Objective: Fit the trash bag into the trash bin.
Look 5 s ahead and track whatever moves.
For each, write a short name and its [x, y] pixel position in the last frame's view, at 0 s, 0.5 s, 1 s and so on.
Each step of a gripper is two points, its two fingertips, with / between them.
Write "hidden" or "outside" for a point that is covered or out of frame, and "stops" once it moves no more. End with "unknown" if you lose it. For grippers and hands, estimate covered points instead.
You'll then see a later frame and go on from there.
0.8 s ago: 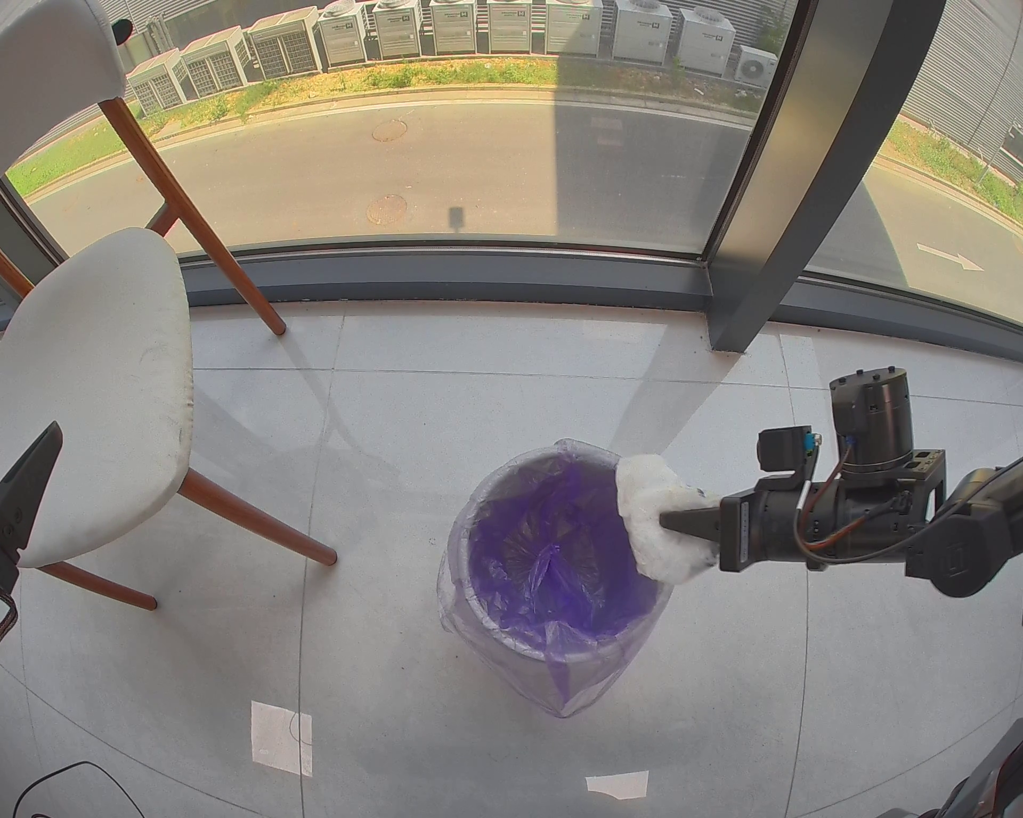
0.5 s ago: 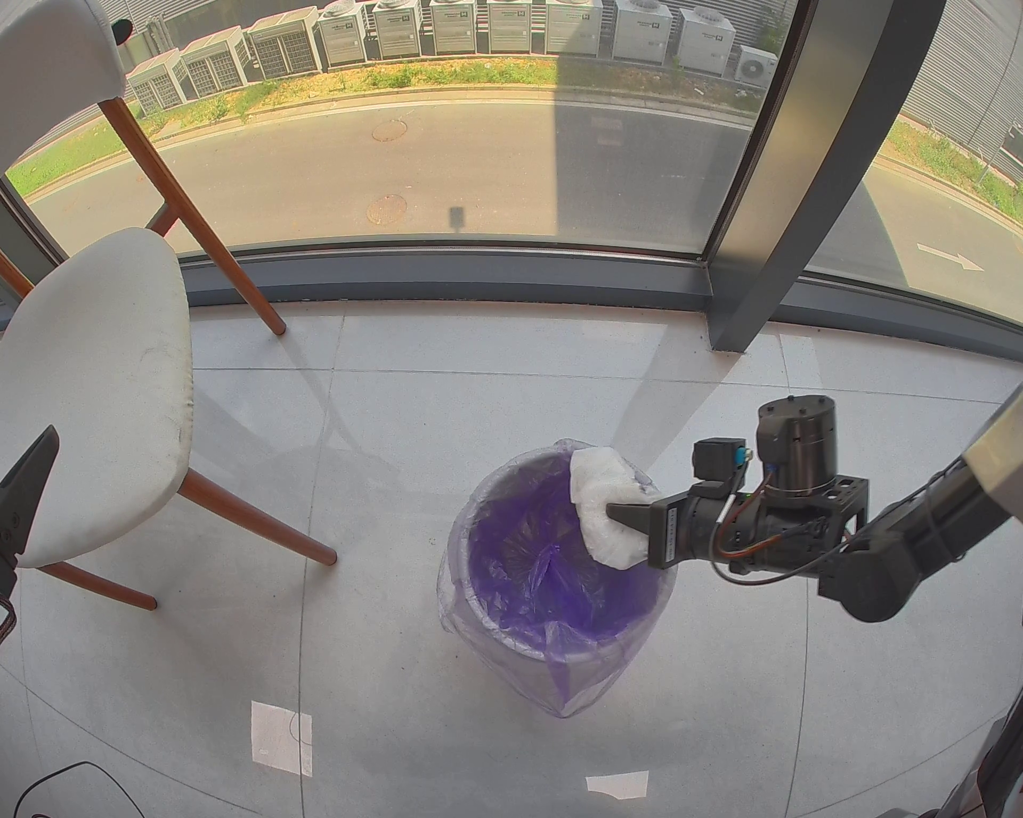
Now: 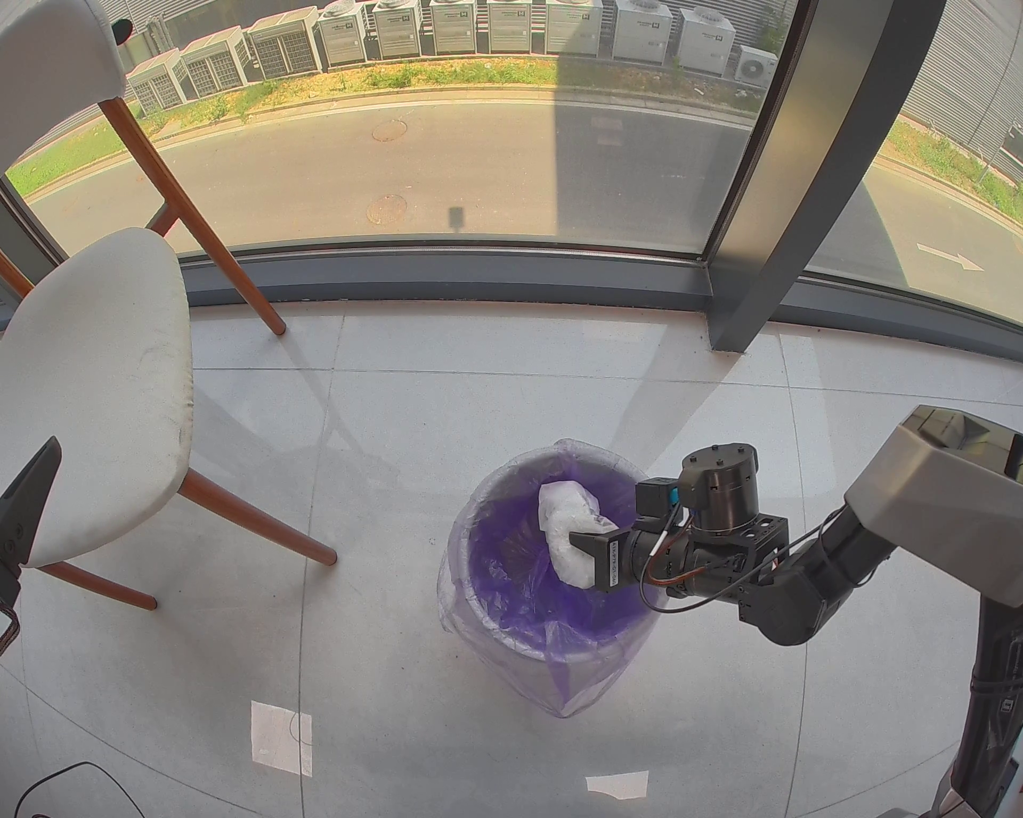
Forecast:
white crumpled wad: [577, 534] [548, 545] [543, 557] stops
robot's left gripper: outside/[57, 448] outside/[57, 449] outside/[28, 441] outside outside/[18, 607] [19, 720]/[59, 702] [101, 727]/[187, 811] [42, 694]/[107, 720] [54, 692]/[127, 729] stops
robot's right gripper: [573, 534]/[580, 532] [545, 548]/[579, 537] [538, 507]/[609, 487] [706, 397]/[771, 392] [952, 470]/[994, 458] [973, 651]/outside [960, 678]/[1016, 645] [958, 681]/[1015, 647] [956, 683]/[1014, 646] [964, 681]/[1018, 646] [966, 680]/[1020, 646]

